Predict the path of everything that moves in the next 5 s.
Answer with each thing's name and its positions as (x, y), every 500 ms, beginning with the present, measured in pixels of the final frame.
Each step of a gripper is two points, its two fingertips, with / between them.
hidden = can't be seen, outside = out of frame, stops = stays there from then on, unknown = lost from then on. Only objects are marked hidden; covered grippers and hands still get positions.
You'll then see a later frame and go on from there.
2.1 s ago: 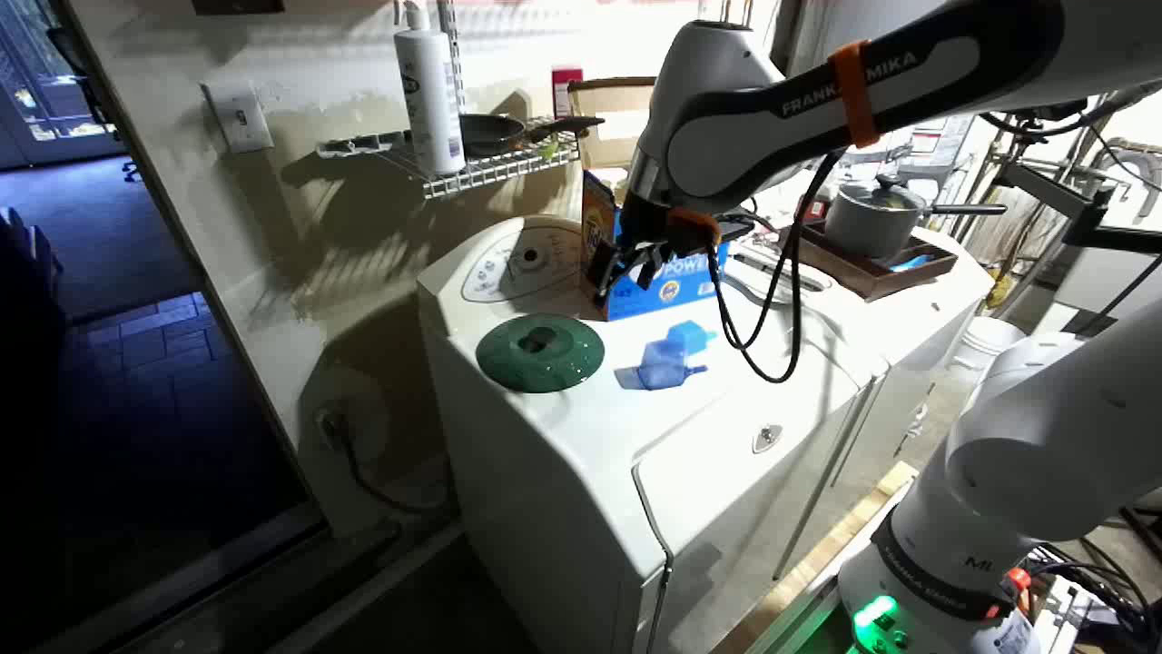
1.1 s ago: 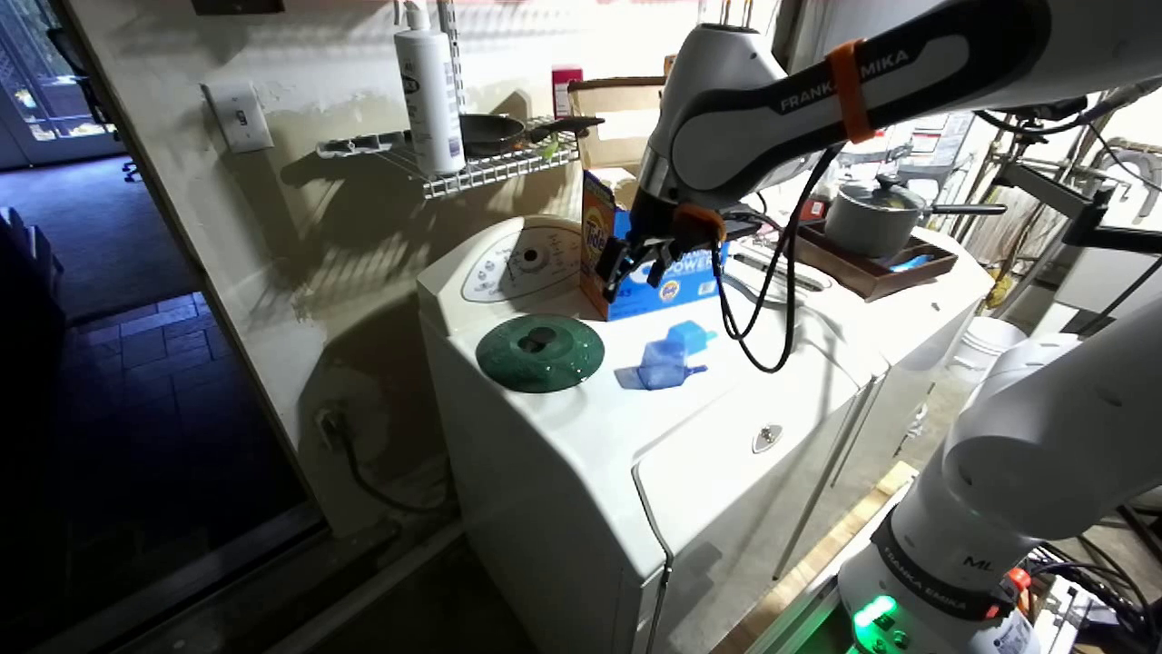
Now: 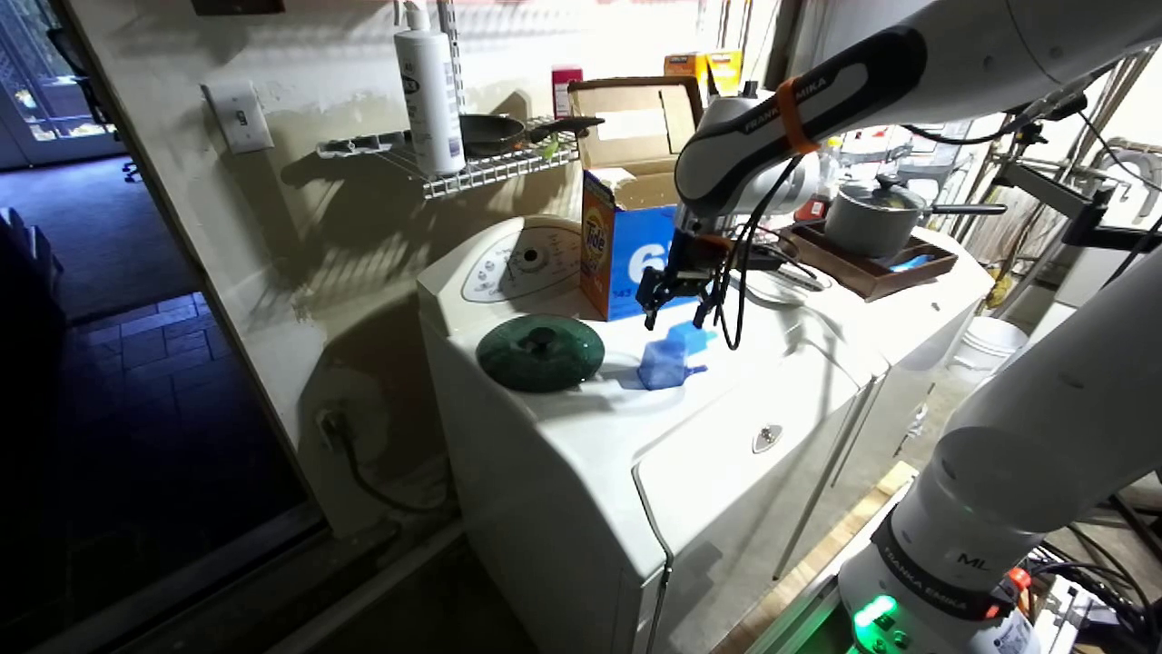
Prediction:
gripper: (694, 325)/(650, 327) (712, 331)/(668, 340) (703, 332)/(661, 341) (692, 334)/(653, 344) (679, 339)/(641, 347) (678, 347)/(639, 355) (679, 350)/(641, 358) (679, 350)/(644, 357) (684, 348)/(645, 355) (686, 353)/(646, 360) (678, 356)/(648, 360)

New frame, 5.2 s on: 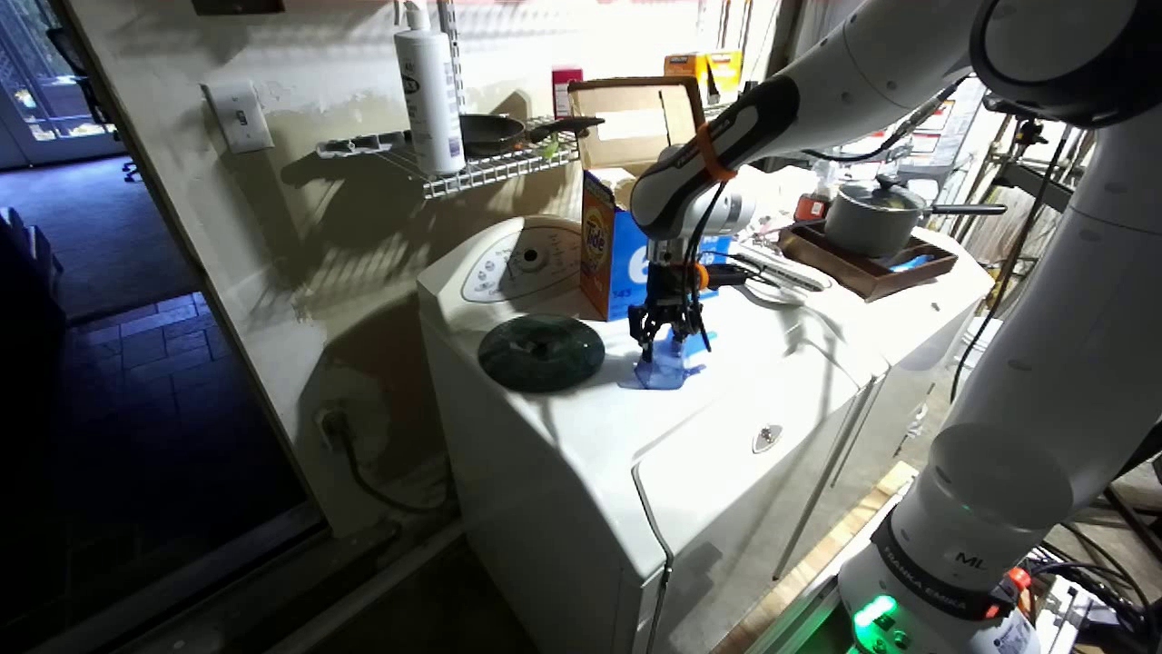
translucent blue plastic scoop: (665, 365) (661, 355) (657, 344) (647, 338) (632, 335) (623, 338) (616, 346) (610, 348) (612, 343) (621, 336) (623, 334)
gripper: (674, 356)/(648, 360) (668, 350)/(648, 355) (665, 330)/(646, 339) (654, 315)/(636, 328) (640, 312)/(624, 326) (632, 317)/(615, 331) (634, 323)/(605, 346) (629, 330)/(592, 357) (629, 323)/(588, 345) (644, 301)/(599, 310) (651, 299)/(606, 292)

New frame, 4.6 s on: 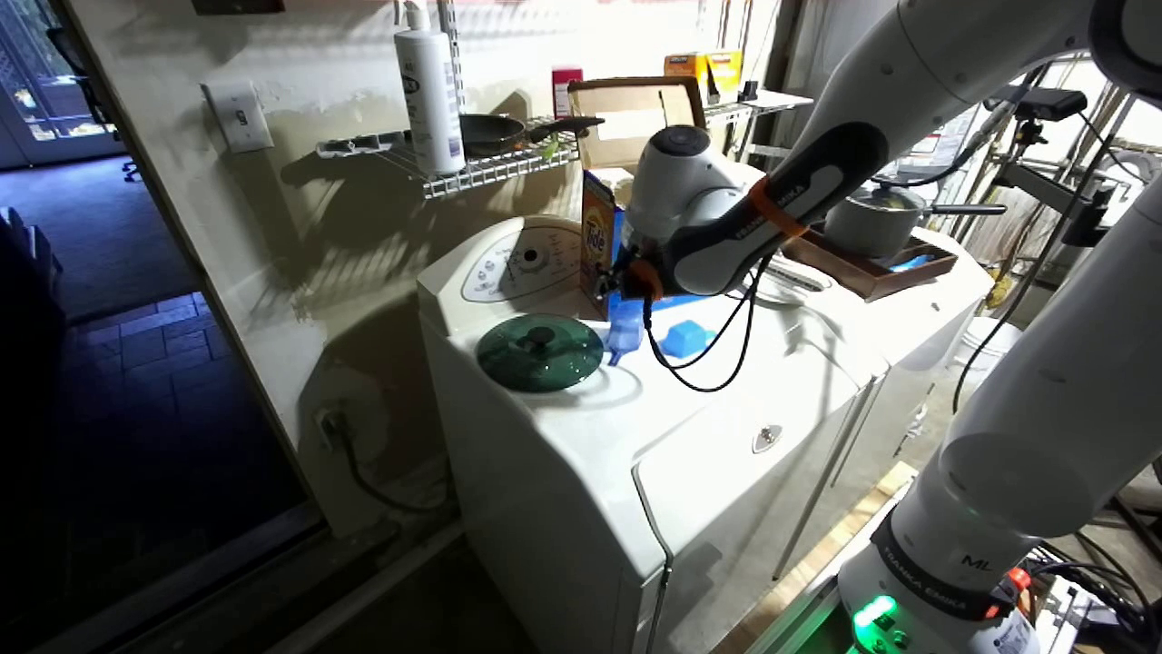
gripper: (646, 299)/(602, 303) (651, 299)/(606, 290) (674, 292)/(629, 286) (672, 298)/(627, 293) (657, 311)/(614, 307) (645, 324)/(617, 321) (638, 327)/(618, 325) (632, 330)/(614, 328) (625, 331)/(607, 328) (625, 330)/(607, 325) (639, 332)/(621, 326)

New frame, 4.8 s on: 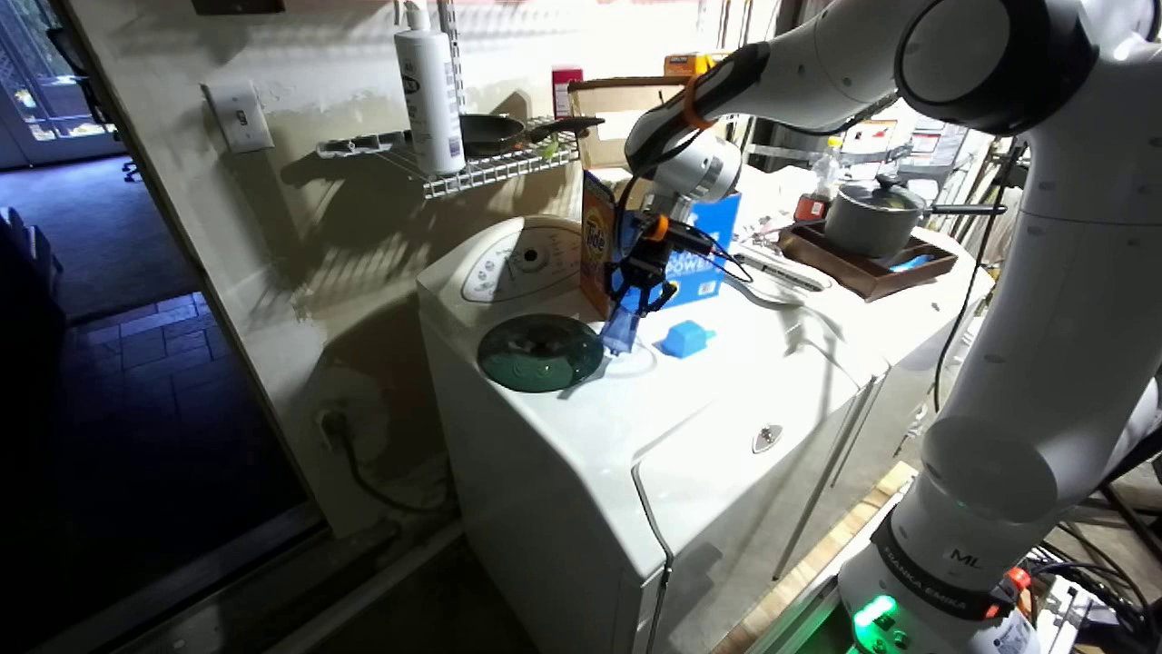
translucent blue plastic scoop: (619, 329) (626, 328) (632, 326) (636, 322) (637, 323) (637, 328) (636, 335) (635, 343) stops
gripper: (633, 330)/(615, 324) (642, 334)/(624, 327) (645, 334)/(628, 325) (647, 331)/(631, 320) (650, 333)/(635, 322) (650, 336)/(635, 325) (650, 355)/(634, 343) (642, 357)/(628, 346) (645, 358)/(628, 345) stops

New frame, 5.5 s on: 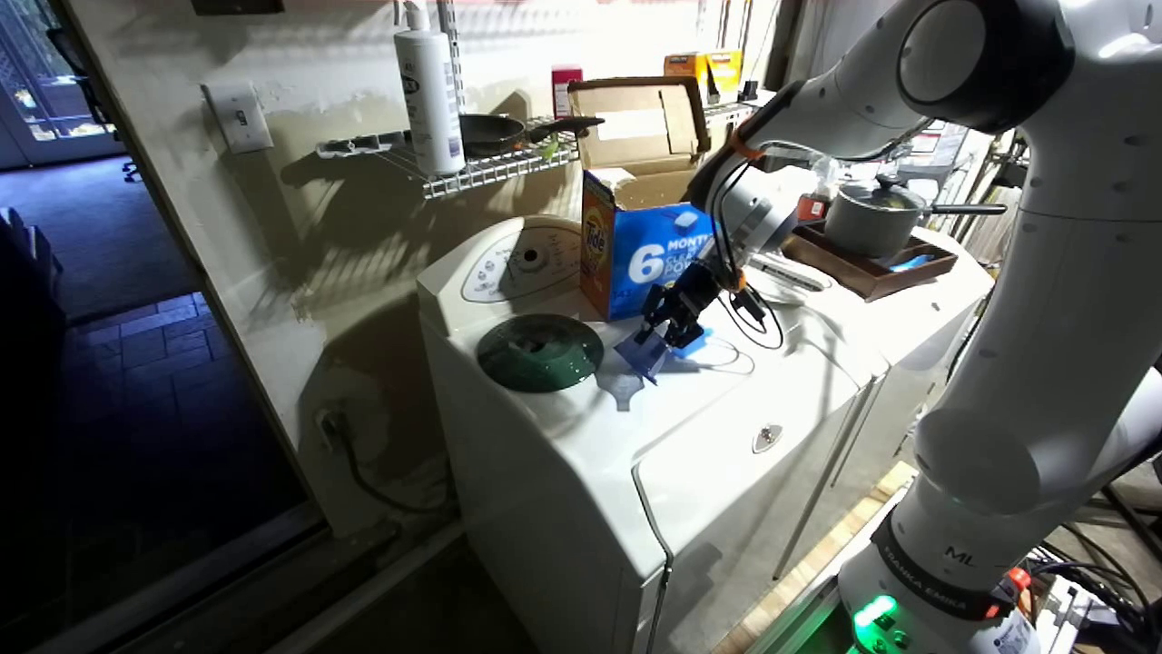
gripper: (655, 359)/(640, 346) (663, 365)/(646, 348) (671, 370)/(644, 347) (675, 361)/(642, 345) (687, 347)/(649, 338) (697, 330)/(653, 332) (712, 317)/(665, 331) (698, 314)/(655, 333) (673, 318)/(631, 338) (668, 326)/(629, 349) (655, 330)/(635, 343)

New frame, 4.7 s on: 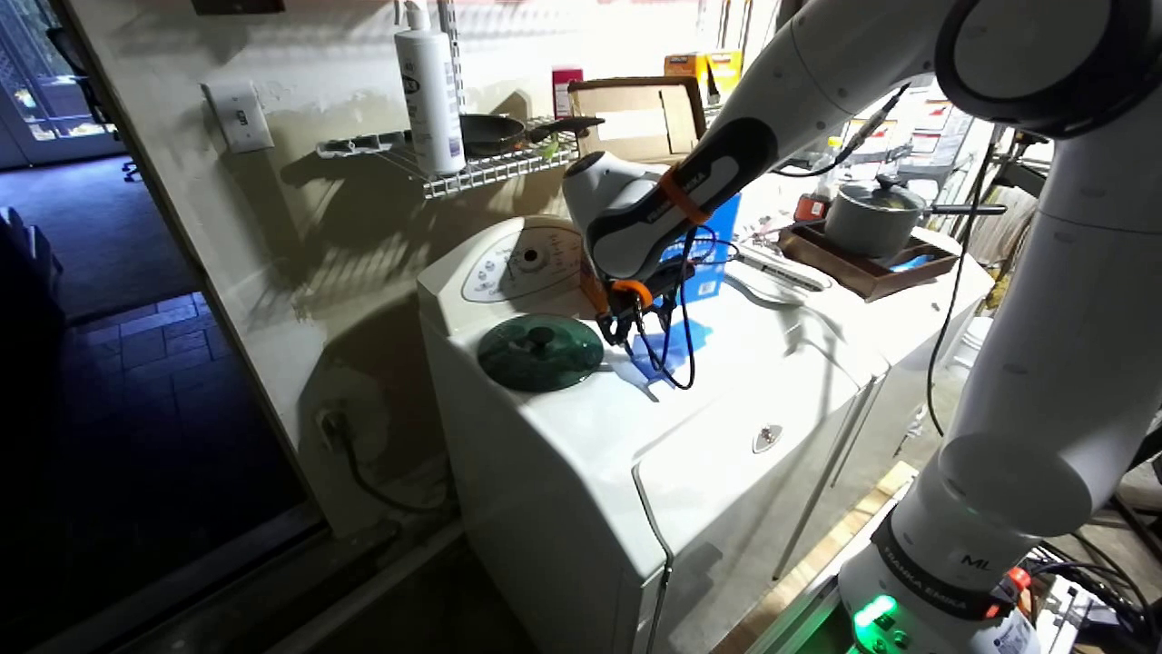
translucent blue plastic scoop: (655, 358) (655, 358) (657, 357) (658, 355) (659, 354) (659, 356) (628, 351) (601, 358) (605, 367) (612, 368) (619, 369)
gripper: (664, 330)/(630, 351) (650, 327)/(636, 335) (644, 324)/(643, 325) (653, 318)/(633, 330) (667, 321)/(631, 343) (665, 335)/(648, 345) (642, 333)/(641, 333) (619, 342)/(618, 343) (623, 357)/(622, 357) (640, 356)/(635, 356) (658, 349)/(633, 350)

